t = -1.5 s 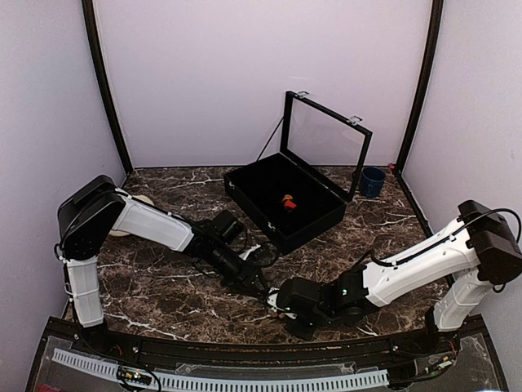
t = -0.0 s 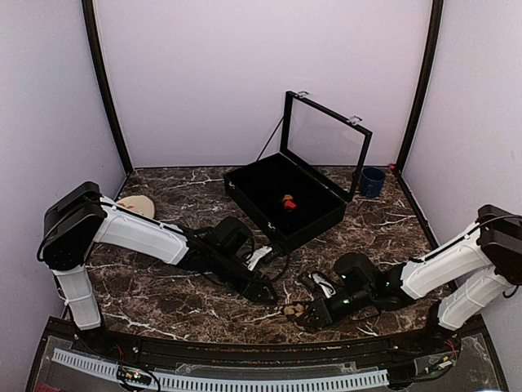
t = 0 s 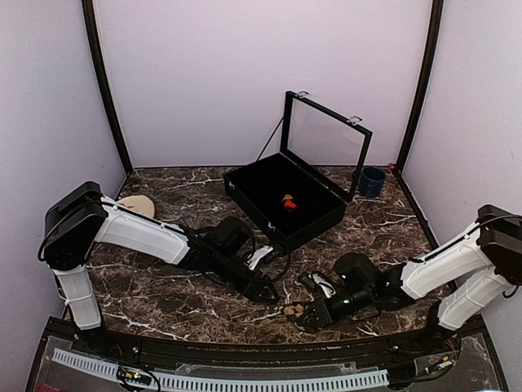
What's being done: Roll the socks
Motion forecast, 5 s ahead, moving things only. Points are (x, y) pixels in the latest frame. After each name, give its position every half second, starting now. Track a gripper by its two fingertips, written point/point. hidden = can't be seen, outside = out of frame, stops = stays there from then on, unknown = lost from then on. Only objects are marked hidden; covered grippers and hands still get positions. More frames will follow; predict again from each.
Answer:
brown argyle sock roll: (297, 311) (299, 312) (301, 313) (303, 314) (305, 314) (307, 314) (309, 314) (311, 316) hidden hidden hidden
robot's left gripper: (270, 297)/(278, 301) (284, 308)/(290, 315) (291, 314)/(296, 322) (295, 319)/(297, 324) (295, 321)/(296, 322) (297, 317)/(297, 318) (296, 318)/(297, 318) (299, 319)/(300, 320) (299, 320)/(299, 321) (296, 323)/(297, 323) (294, 322)/(295, 323)
robot's right gripper: (298, 323)/(300, 323) (302, 324)/(303, 324) (302, 325)/(303, 325) (303, 327)/(303, 327) (302, 327)/(305, 327) (306, 321)/(314, 319) (318, 305)/(327, 300) (313, 316)/(325, 306) (301, 329)/(313, 312) (302, 330)/(313, 312) (303, 334)/(310, 323)

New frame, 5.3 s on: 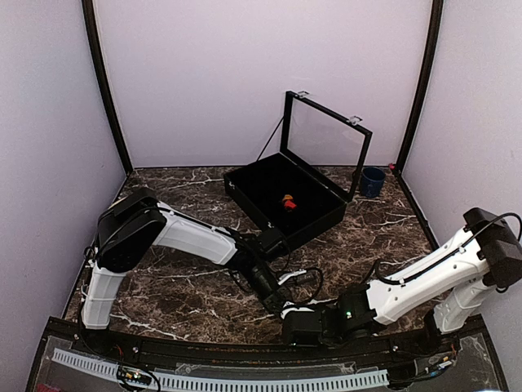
brown argyle sock roll: hidden hidden (290, 310) (297, 311) (304, 310) (310, 311) stops
robot's left gripper: (293, 321)/(294, 322) (281, 315)/(284, 315) (268, 307)/(274, 306) (263, 298)/(270, 297) (269, 297)/(277, 299) (279, 295)/(287, 302) (295, 300)/(301, 311) (291, 308)/(294, 325) (300, 306)/(299, 324) (303, 310)/(301, 328) (306, 304)/(305, 322)
robot's right gripper: (305, 330)/(306, 328) (301, 322)/(302, 320) (297, 320)/(299, 319) (302, 321)/(304, 320) (307, 318)/(308, 318) (312, 320)/(313, 320) stops

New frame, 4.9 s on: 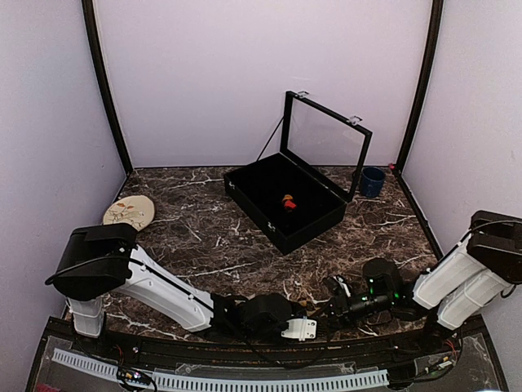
brown argyle sock roll: (311, 313) (311, 313) (314, 314) (318, 316) (322, 317) (325, 318) (315, 309) (296, 290) (288, 284) (281, 279) (277, 273)
robot's left gripper: (305, 306)/(304, 324) (306, 303)/(306, 320) (309, 304)/(308, 322) (310, 317)/(309, 324) (313, 320)/(312, 324) (315, 320)/(314, 324) (307, 313)/(308, 317) (287, 290)/(289, 294) (281, 271)/(283, 273) (275, 279)/(278, 280) (269, 278)/(272, 278)
robot's right gripper: (310, 321)/(311, 322) (310, 322)/(311, 323) (309, 323)/(310, 324) (310, 325)/(310, 325) (313, 322)/(319, 327) (321, 313)/(329, 316) (326, 299)/(335, 300) (332, 285)/(344, 285) (312, 283)/(324, 280) (285, 271)/(297, 271) (272, 268)/(282, 269)

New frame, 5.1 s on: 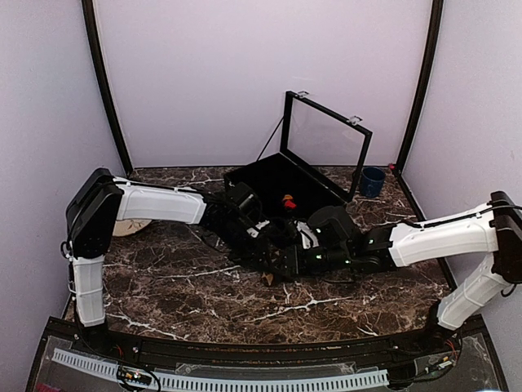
brown argyle sock roll: (276, 270) (275, 267) (274, 265) (273, 261) (272, 259) (272, 259) (272, 261) (274, 262) (277, 262) (277, 250) (269, 208)
robot's left gripper: (269, 272)/(273, 272) (273, 267)/(276, 266) (271, 268)/(274, 267) (271, 266)/(274, 265) (269, 263)/(272, 262) (269, 263)/(272, 262) (271, 264)/(273, 263) (271, 262)/(274, 261) (267, 260)/(272, 258) (252, 243)/(258, 239) (230, 222)/(237, 217)
robot's right gripper: (271, 268)/(280, 269) (270, 268)/(279, 269) (272, 263)/(283, 266) (273, 253)/(284, 258) (271, 248)/(282, 255) (268, 247)/(279, 255) (262, 246)/(273, 252) (266, 248)/(269, 250) (273, 248)/(275, 250) (274, 238)/(276, 239) (258, 167)/(261, 168)

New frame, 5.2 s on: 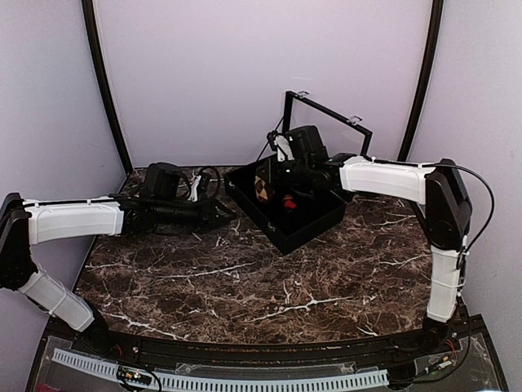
brown argyle sock roll: (264, 187) (267, 198) (270, 209) (273, 214) stops
robot's right gripper: (257, 174)/(260, 174) (259, 187)/(262, 186) (261, 200)/(263, 199) (262, 205)/(265, 204) (266, 207)/(269, 206) (266, 210)/(269, 209) (264, 213)/(270, 211) (261, 212)/(273, 208) (262, 195)/(275, 191) (270, 196)/(273, 195) (269, 202)/(270, 202)

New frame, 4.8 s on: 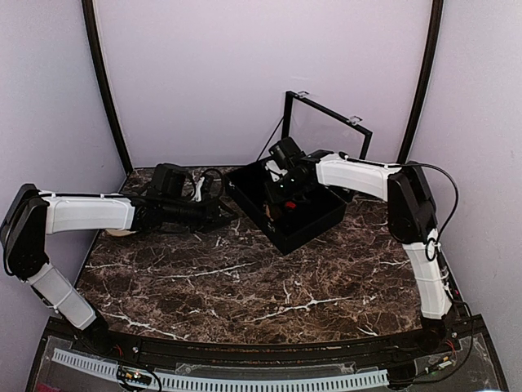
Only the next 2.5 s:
robot's left gripper: (230, 222)/(237, 217) (229, 221)/(236, 216) (229, 223)/(236, 218) (228, 221)/(235, 216) (223, 207)/(230, 203) (185, 171)/(201, 167)
robot's right gripper: (271, 199)/(272, 199) (269, 208)/(269, 208) (270, 210)/(271, 209) (268, 209)/(274, 208) (275, 190)/(285, 188) (313, 182)/(329, 180)

